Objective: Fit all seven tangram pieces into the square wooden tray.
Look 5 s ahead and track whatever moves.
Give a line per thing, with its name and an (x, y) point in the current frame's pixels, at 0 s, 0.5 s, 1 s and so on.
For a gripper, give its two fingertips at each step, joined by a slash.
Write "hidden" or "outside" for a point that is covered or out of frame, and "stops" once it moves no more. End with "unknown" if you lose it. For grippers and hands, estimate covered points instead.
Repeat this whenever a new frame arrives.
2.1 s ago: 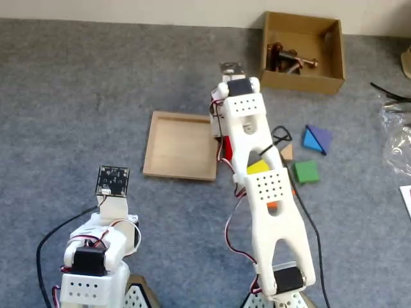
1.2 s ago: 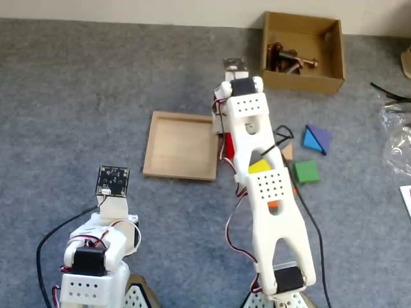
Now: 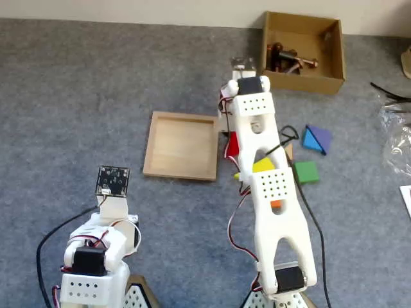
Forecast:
right white gripper: (231, 133)/(258, 133) (240, 131)/(266, 138) (243, 123)/(269, 132) (239, 125)/(265, 134) (236, 135)/(264, 144) (236, 133)/(264, 144) (236, 131)/(262, 145) (235, 137)/(260, 150) (238, 136)/(263, 150) stops

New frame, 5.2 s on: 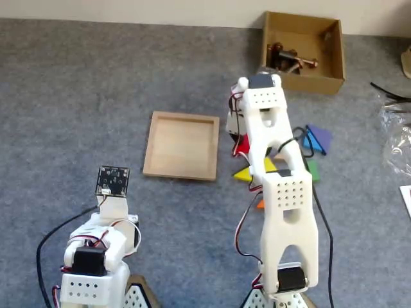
right white gripper: (240, 137)/(266, 150) (240, 135)/(266, 149) (240, 130)/(266, 145) (240, 132)/(265, 145) (240, 134)/(265, 147) (240, 134)/(265, 147) (240, 134)/(265, 147) (241, 135)/(266, 146) (241, 136)/(266, 143) (242, 138)/(266, 138) (243, 140)/(265, 134)

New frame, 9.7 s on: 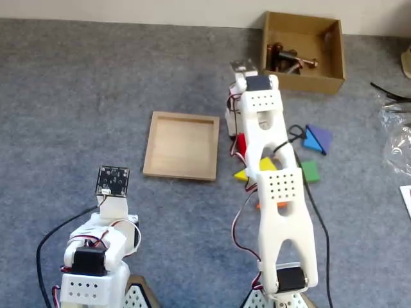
red triangle tangram piece: (250, 137) (249, 137) (249, 137) (249, 137) (249, 137) (248, 137) (248, 137) (248, 137) (248, 137) (248, 136) (237, 122)

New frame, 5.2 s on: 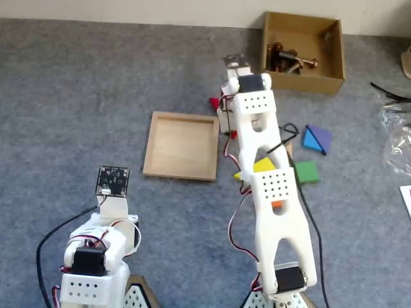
right white gripper: (232, 131)/(254, 124) (232, 128)/(253, 120) (232, 123)/(251, 109) (231, 121)/(247, 105) (227, 122)/(244, 105) (226, 129)/(242, 112) (224, 129)/(240, 112) (225, 128)/(241, 112) (226, 124)/(242, 108) stops

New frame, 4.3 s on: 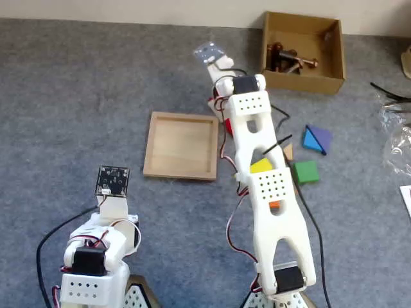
red triangle tangram piece: (230, 114) (231, 115) (233, 117) (236, 121) (246, 128) (250, 129) (253, 130) stops
right white gripper: (225, 120)/(241, 105) (225, 121)/(243, 107) (226, 122)/(244, 109) (229, 125)/(248, 113) (236, 131)/(256, 120) (239, 132)/(260, 122) (242, 132)/(263, 122) (243, 128)/(264, 120) (243, 122)/(266, 116) stops

